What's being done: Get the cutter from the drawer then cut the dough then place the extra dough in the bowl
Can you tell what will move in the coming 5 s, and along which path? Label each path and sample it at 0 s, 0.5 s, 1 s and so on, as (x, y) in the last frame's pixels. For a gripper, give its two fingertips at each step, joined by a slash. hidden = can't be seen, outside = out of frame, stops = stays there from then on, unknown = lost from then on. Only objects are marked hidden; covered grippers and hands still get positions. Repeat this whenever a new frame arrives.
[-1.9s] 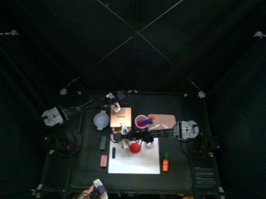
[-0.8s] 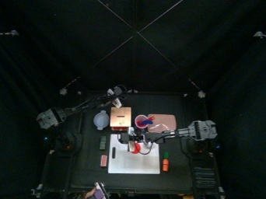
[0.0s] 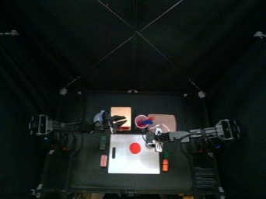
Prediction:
metal dough cutter: (149, 144) hidden hidden hidden hidden hidden hidden hidden (135, 147) stops
left gripper: (127, 121)/(126, 118) (126, 123)/(126, 120) (125, 124)/(125, 122) (124, 124)/(124, 123) (122, 124)/(122, 123) (122, 124)/(122, 123) (122, 124)/(122, 123) (122, 130)/(122, 124) (132, 143)/(131, 138) (132, 147)/(132, 142) (132, 150)/(132, 144)
right gripper: (148, 140)/(148, 147) (147, 141)/(147, 146) (143, 142)/(143, 146) (139, 144)/(139, 146) (136, 145)/(136, 147) (135, 145)/(135, 147) (134, 145)/(135, 147) (134, 144)/(135, 149) (137, 140)/(138, 146) (137, 141)/(138, 147) (137, 143)/(139, 149)

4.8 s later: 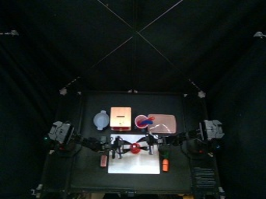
right gripper: (137, 142)/(138, 148) (137, 143)/(139, 149) (137, 144)/(138, 150) (136, 144)/(137, 149) (136, 146)/(136, 148) stops

